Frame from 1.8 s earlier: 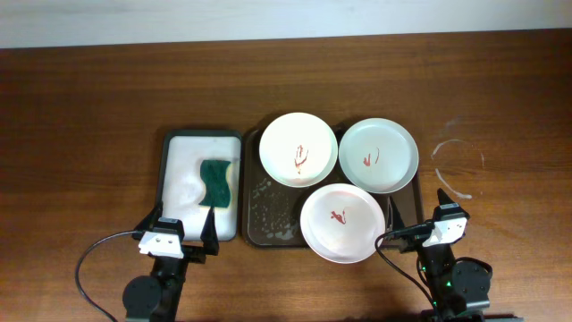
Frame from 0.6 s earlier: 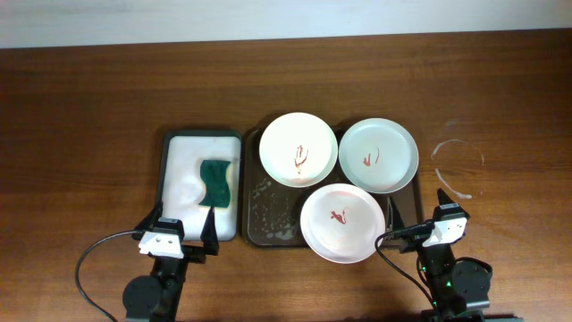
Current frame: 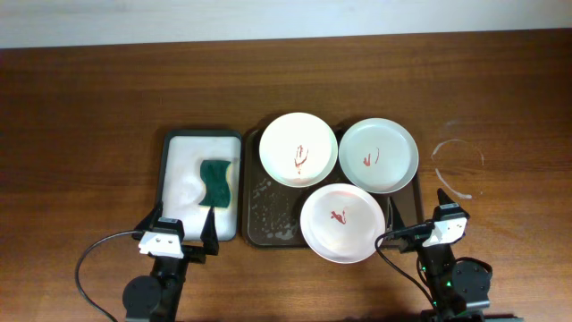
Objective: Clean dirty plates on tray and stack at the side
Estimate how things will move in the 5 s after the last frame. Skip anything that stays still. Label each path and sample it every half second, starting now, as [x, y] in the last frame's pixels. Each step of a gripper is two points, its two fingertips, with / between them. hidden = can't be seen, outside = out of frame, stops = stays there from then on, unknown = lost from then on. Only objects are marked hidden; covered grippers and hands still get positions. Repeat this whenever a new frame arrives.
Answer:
robot's left gripper: [163, 202]/[210, 208] [163, 202]/[210, 208] [163, 202]/[210, 208] [163, 202]/[210, 208] [163, 202]/[210, 208] [161, 208]/[208, 212] [167, 197]/[214, 200] [183, 171]/[223, 174] [200, 184]/[229, 185] [203, 187]/[226, 187] [212, 188]/[212, 188]
robot's right gripper: [391, 199]/[436, 191] [391, 199]/[436, 191] [391, 199]/[436, 191] [391, 199]/[436, 191] [391, 199]/[436, 191] [393, 201]/[437, 196] [391, 198]/[436, 200] [381, 195]/[424, 197] [381, 195]/[424, 197] [381, 195]/[424, 197] [384, 208]/[404, 210]

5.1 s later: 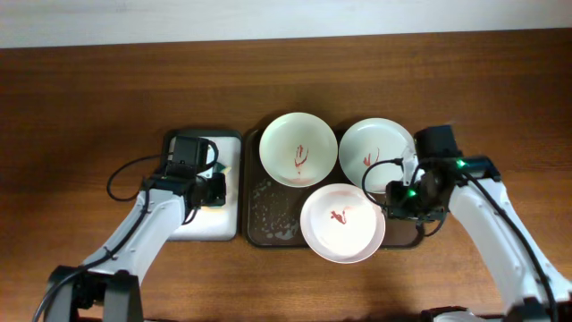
green and yellow sponge: [215, 188] [215, 188] [215, 188] [223, 176] [301, 183] [332, 192] [339, 199] [334, 203] [328, 208] [303, 198] [255, 177]
pink plate: [342, 223] [342, 223] [335, 217] stops
robot's left gripper: [211, 188]/[211, 188] [212, 190]/[212, 190] [212, 190]/[213, 190] [213, 182]/[213, 182] [311, 171]/[311, 171] [327, 179]/[327, 179] [337, 203]/[338, 203] [316, 207]/[316, 207] [323, 205]/[324, 205] [303, 204]/[303, 204] [244, 172]/[244, 172]
robot's right gripper: [382, 211]/[400, 213] [379, 222]/[382, 222] [371, 217]/[371, 217] stops

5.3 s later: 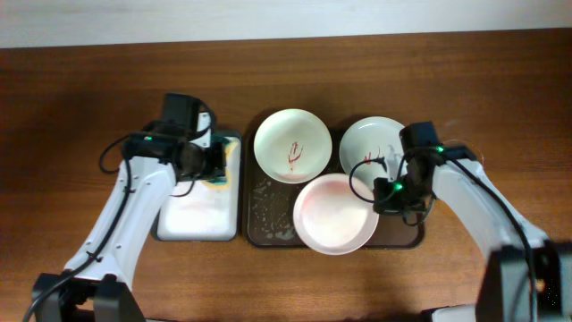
green and yellow sponge: [219, 165] [215, 171] [212, 178] [211, 180] [211, 180] [211, 180] [211, 180] [211, 180] [211, 180] [218, 181] [251, 188]
pink plate: [336, 214] [338, 186] [340, 158] [368, 149] [422, 153] [461, 159] stops
cream plate: [293, 146] [293, 146] [293, 146] [293, 146] [293, 146] [293, 146] [293, 146] [293, 146] [292, 147] [288, 153] [294, 170]
robot's left gripper: [218, 165]/[218, 165] [207, 180]/[207, 180] stops
robot's right gripper: [375, 210]/[375, 210] [387, 187]/[388, 187] [376, 152]/[376, 152] [388, 146]/[388, 146] [494, 164]/[494, 164] [480, 154]/[495, 168] [348, 156]/[364, 156] [319, 118]/[336, 114] [320, 134]/[328, 132] [320, 145]/[320, 145] [338, 183]/[339, 183]

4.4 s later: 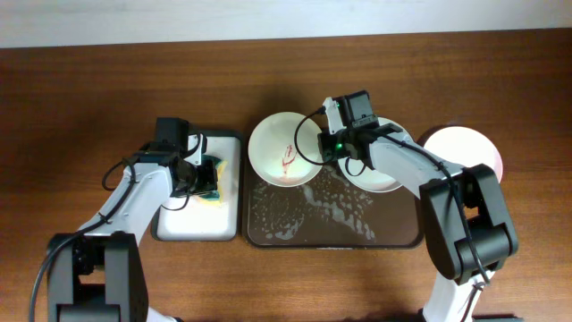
green and yellow sponge: [211, 180] [244, 186] [277, 193] [310, 199] [305, 200] [285, 191] [247, 177] [226, 174] [222, 178] stops
cream plate: [287, 149] [293, 167] [299, 184] [305, 201] [303, 200] [302, 200] [301, 200] [305, 193] [312, 181] [310, 178] [298, 188]
robot's left gripper: [209, 182]/[211, 182] [210, 181]/[210, 181] [268, 186]/[268, 186] [309, 202]/[309, 202] [298, 205]/[298, 205] [276, 189]/[276, 189] [232, 170]/[232, 170] [223, 180]/[223, 180] [217, 182]/[217, 182] stops
robot's right gripper: [321, 144]/[323, 143] [335, 175]/[335, 175] [342, 197]/[342, 197] [342, 198]/[342, 198] [340, 197]/[340, 197] [339, 198]/[340, 198] [336, 199]/[344, 199] [336, 198]/[336, 198] [357, 160]/[357, 160] [356, 175]/[356, 175] [331, 207]/[332, 208]

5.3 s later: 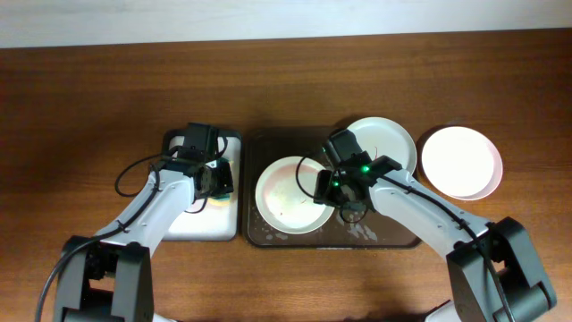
green and yellow sponge: [220, 181] [228, 182] [250, 186] [264, 185] [278, 192] [293, 198] [282, 187] [257, 176] [246, 173] stops
pink plate: [462, 163] [463, 163] [470, 163] [475, 163] stops
cream plate: [295, 195] [296, 196] [296, 199] [299, 199] [299, 198] [299, 198] [298, 197] [305, 189] [304, 174] [296, 160] [297, 163]
pale blue plate: [376, 155] [379, 155] [388, 155] stops
large dark brown tray: [333, 187] [335, 187] [345, 189] stops
small tray of white foam: [199, 185] [202, 186] [214, 189] stops
robot's left gripper: [217, 183]/[217, 183] [222, 183]/[222, 183] [255, 186]/[255, 186] [268, 181]/[268, 181] [306, 190]/[306, 190] [298, 203]/[298, 203] [276, 194]/[276, 194] [238, 172]/[238, 172] [243, 174]/[243, 174] stops
robot's right gripper: [316, 194]/[334, 197] [326, 190]/[338, 187] [332, 188]/[332, 188] [334, 190]/[334, 190] [334, 191]/[335, 191] [334, 191]/[335, 191] [334, 191]/[334, 191] [342, 179]/[342, 179] [346, 179]/[347, 179] [341, 168]/[341, 168] [335, 168]/[335, 169]

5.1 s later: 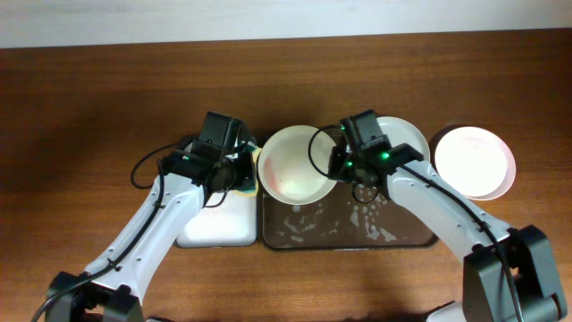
green and yellow sponge: [248, 172] [280, 165] [291, 177] [294, 172] [297, 180] [297, 177] [300, 182] [275, 178] [245, 173] [229, 182] [216, 189]
cream plate: [298, 165] [305, 182] [304, 179] [305, 176] [306, 182] [305, 179] [310, 183] [304, 186] [302, 186] [324, 175] [341, 165]
robot's left gripper: [244, 172]/[244, 172] [277, 168]/[277, 168] [289, 187]/[289, 187] [272, 161]/[272, 161] [293, 177]/[293, 177] [293, 179]/[293, 179] [301, 186]/[301, 186] [290, 180]/[290, 180] [237, 172]/[237, 172] [222, 192]/[222, 192] [213, 189]/[213, 189]
robot's right gripper: [338, 167]/[339, 167] [344, 183]/[344, 183] [344, 187]/[344, 187] [344, 189]/[344, 189] [344, 190]/[345, 190] [345, 190]/[345, 190] [343, 190]/[349, 191] [341, 188]/[353, 190] [335, 187]/[349, 190] [336, 189]/[336, 190] [384, 152]/[385, 152]

